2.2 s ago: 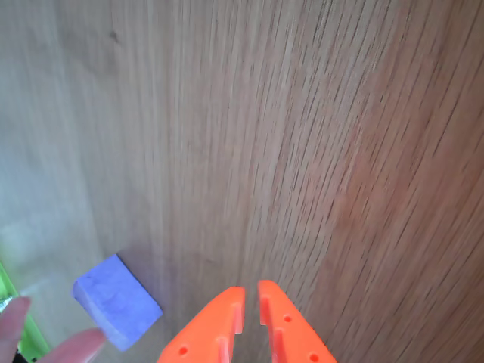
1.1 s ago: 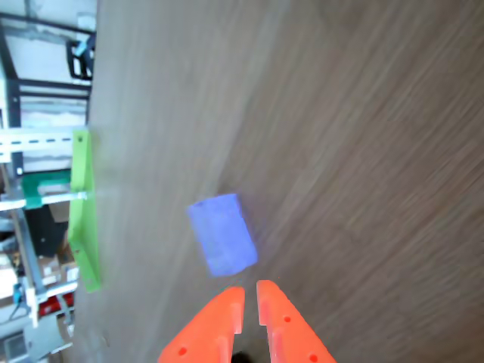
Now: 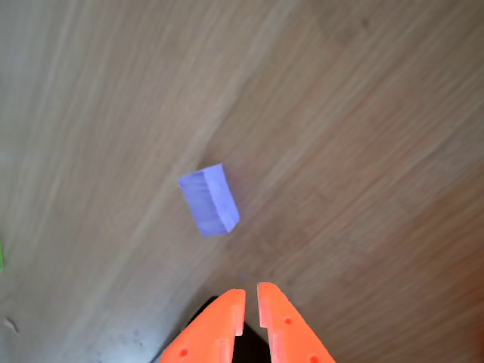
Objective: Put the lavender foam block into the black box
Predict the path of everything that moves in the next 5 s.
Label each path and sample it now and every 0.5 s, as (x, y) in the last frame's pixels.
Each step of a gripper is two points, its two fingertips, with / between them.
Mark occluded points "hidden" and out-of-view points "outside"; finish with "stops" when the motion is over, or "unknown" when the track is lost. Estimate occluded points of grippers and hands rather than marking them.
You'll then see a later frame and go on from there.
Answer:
lavender foam block: (209, 200) (230, 194) (247, 174) (258, 157) (249, 161) (239, 166) (229, 172) (216, 186) (203, 200) (192, 218) (184, 243)
orange gripper: (240, 290)/(262, 283) (238, 308)/(260, 301) (236, 320)/(257, 313) (235, 326)/(256, 320) (235, 321)/(256, 315) (236, 316)/(257, 310) (224, 313)/(257, 306) (163, 316)/(257, 307) (102, 319)/(258, 308) (69, 320)/(258, 308) (78, 317)/(258, 308)

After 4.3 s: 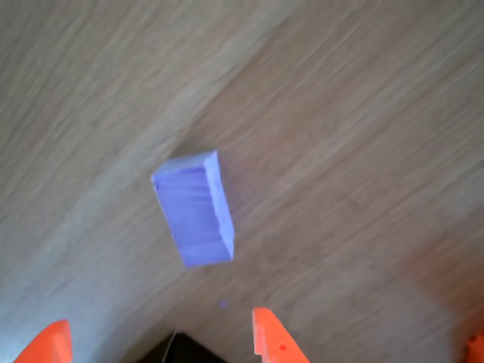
lavender foam block: (195, 209) (187, 233) (179, 258) (182, 276) (198, 282) (207, 282) (217, 282) (217, 282) (216, 283) (280, 258) (318, 243)
orange gripper: (65, 321)/(258, 309) (74, 318)/(258, 308) (83, 315)/(258, 307) (107, 315)/(259, 306) (146, 318)/(260, 305) (159, 315)/(260, 304) (172, 313)/(260, 304) (172, 313)/(260, 304) (172, 313)/(259, 304) (114, 311)/(257, 302) (100, 310)/(256, 301)

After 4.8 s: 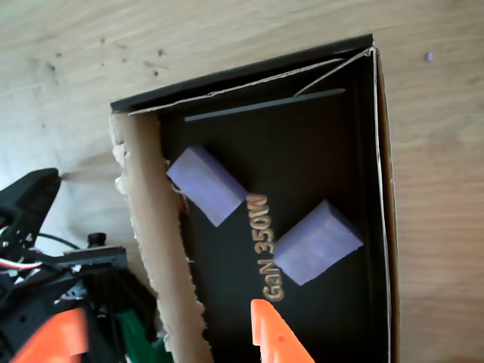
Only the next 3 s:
orange gripper: (79, 310)/(256, 300) (131, 310)/(256, 301) (183, 310)/(257, 302) (235, 310)/(257, 303) (231, 309)/(257, 303) (227, 308)/(258, 303) (225, 307)/(258, 303)

